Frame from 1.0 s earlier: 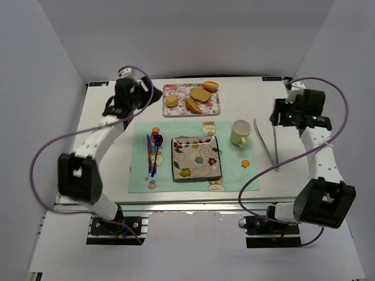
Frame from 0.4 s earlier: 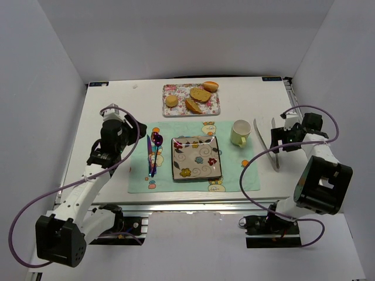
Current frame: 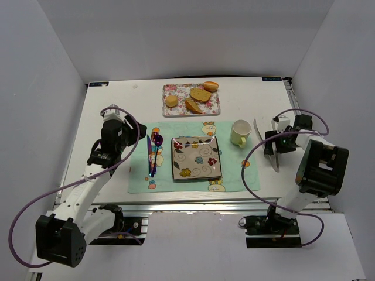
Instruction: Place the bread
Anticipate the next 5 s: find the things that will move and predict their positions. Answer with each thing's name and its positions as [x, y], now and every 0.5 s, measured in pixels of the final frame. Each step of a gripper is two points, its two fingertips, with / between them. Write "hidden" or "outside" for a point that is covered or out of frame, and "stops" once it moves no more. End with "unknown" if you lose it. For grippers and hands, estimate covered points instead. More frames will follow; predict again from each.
metal tongs: [270, 144] [271, 141] [246, 105] [225, 98] [219, 102] [218, 102] [216, 101] [217, 97] [219, 102] [223, 153] [224, 149]
flat bread slice: [200, 94] [200, 94] [200, 94] [200, 94] [200, 94] [200, 94] [200, 94] [198, 88] [194, 88] [193, 147] [194, 151]
robot's right gripper: [265, 153]/[279, 150] [271, 145]/[273, 144] [253, 104]/[259, 100] [222, 104]/[226, 99] [221, 107]/[223, 101] [220, 109]/[223, 102] [218, 107]/[221, 101] [219, 104]/[220, 103] [224, 115]/[225, 113] [225, 157]/[226, 153] [222, 154]/[224, 148]

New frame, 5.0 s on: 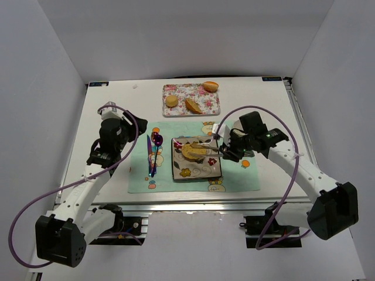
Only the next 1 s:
metal tongs: [221, 151] [269, 110] [271, 144]
robot's left gripper: [135, 126]/[146, 120] [141, 125]/[150, 120] [143, 125]/[152, 120]
robot's right gripper: [223, 157]/[224, 150] [268, 113]/[270, 112] [267, 151]/[277, 152]

